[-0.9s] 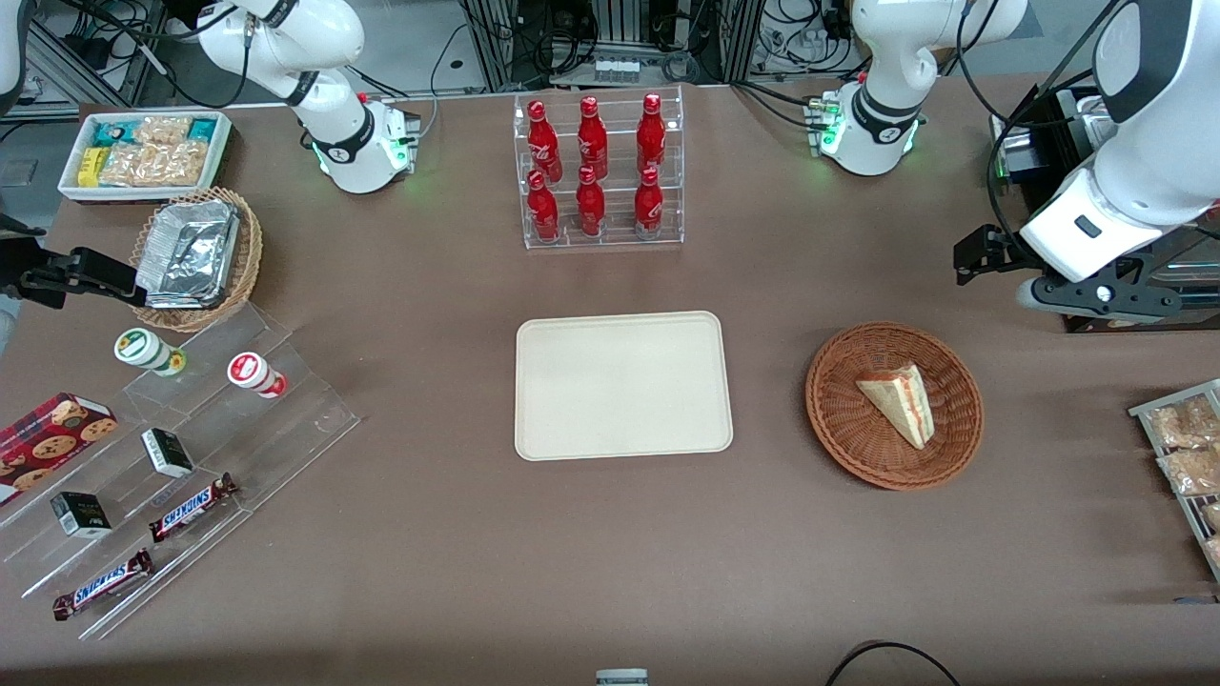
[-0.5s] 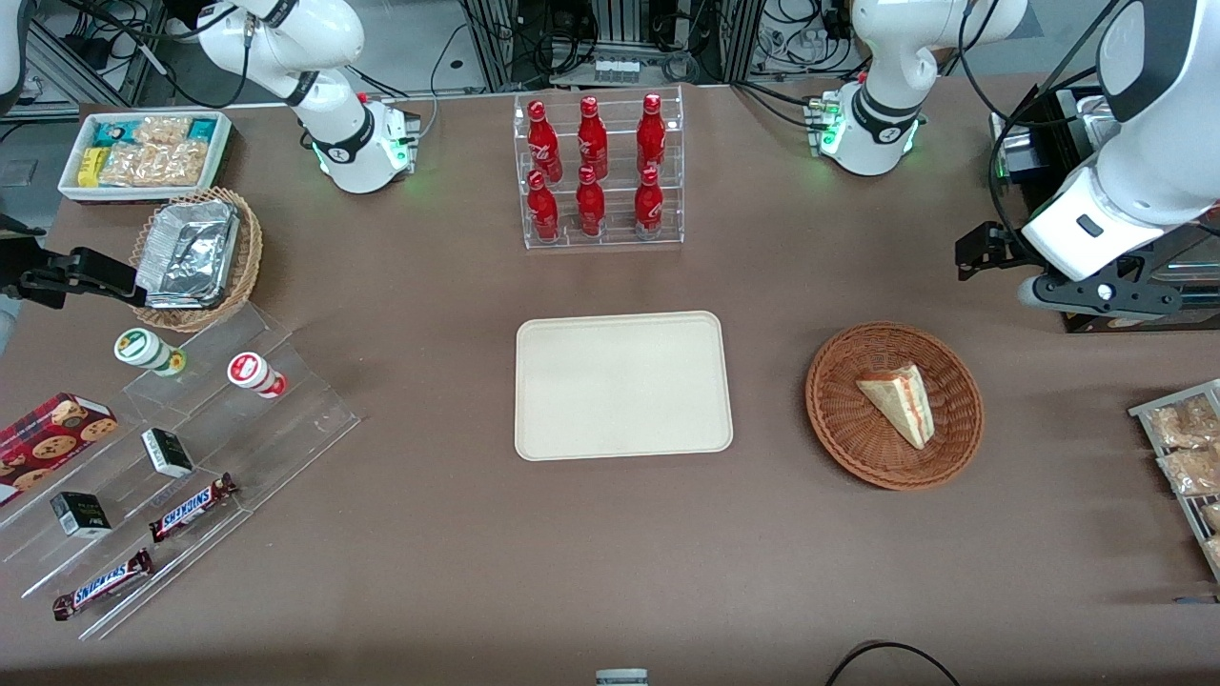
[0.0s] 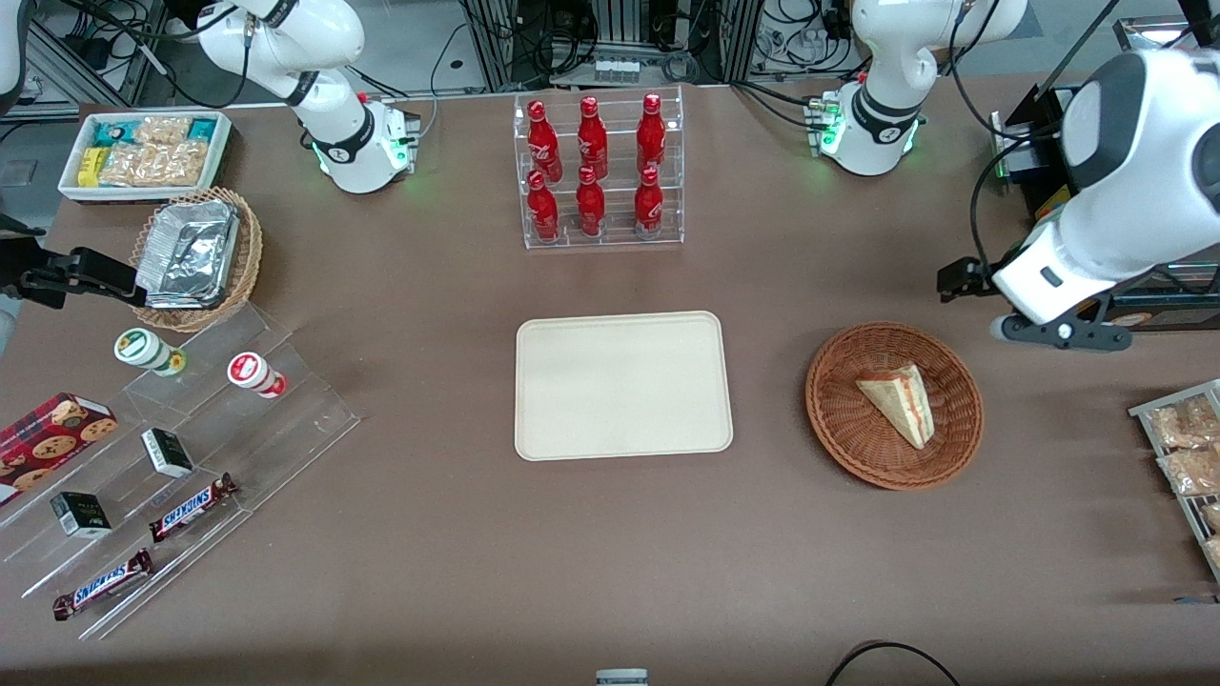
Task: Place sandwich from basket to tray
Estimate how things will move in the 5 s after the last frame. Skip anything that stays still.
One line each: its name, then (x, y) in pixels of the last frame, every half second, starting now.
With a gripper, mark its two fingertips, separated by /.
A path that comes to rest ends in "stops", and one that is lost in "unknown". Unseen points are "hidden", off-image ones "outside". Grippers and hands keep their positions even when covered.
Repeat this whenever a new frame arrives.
triangular sandwich: (900, 402) (900, 402) (900, 402) (900, 402) (900, 402) (900, 402) (909, 400) (868, 396) (758, 391) (660, 386) (634, 383)
gripper: (946, 297)/(1015, 303) (920, 330)/(983, 336) (905, 363)/(960, 355) (901, 390)/(939, 358) (894, 394)/(931, 361) (885, 401)/(916, 371) (899, 390)/(912, 378) (859, 379)/(869, 374) (744, 367)/(754, 365) (649, 365)/(659, 363) (617, 362)/(626, 359)

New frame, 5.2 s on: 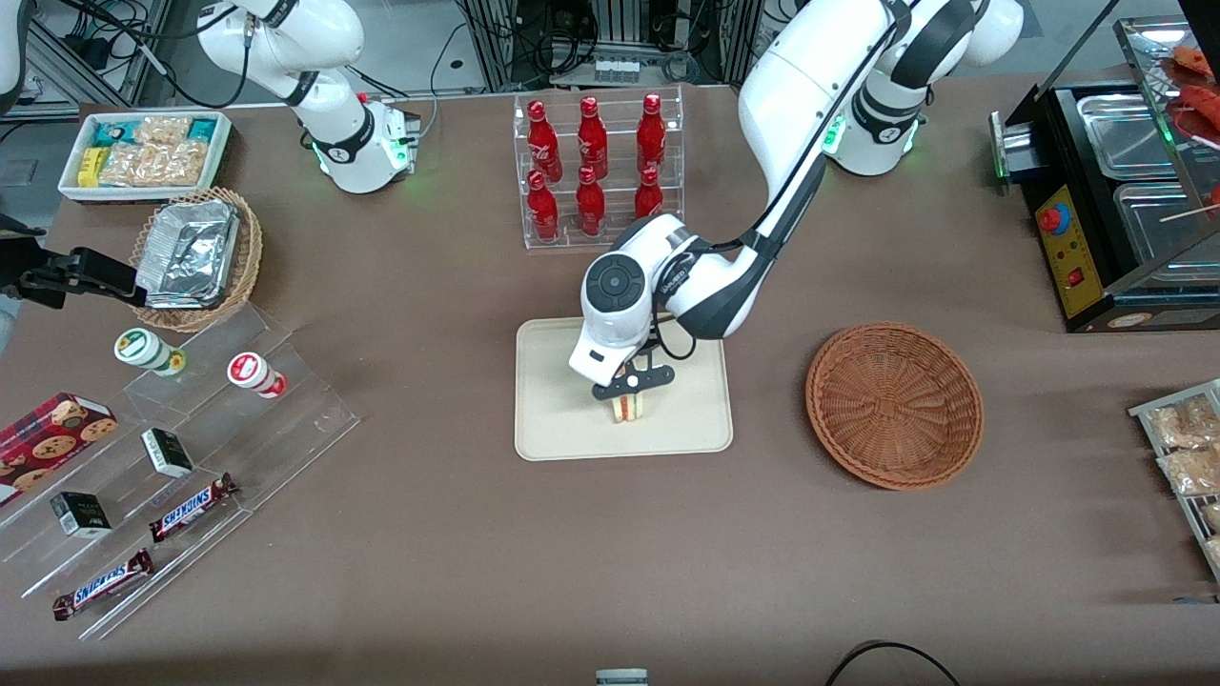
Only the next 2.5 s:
gripper: (617, 362)/(627, 360) (608, 370)/(638, 362) (607, 362)/(660, 345) (683, 350)/(744, 333) (819, 341)/(887, 334) (915, 316)/(986, 315)

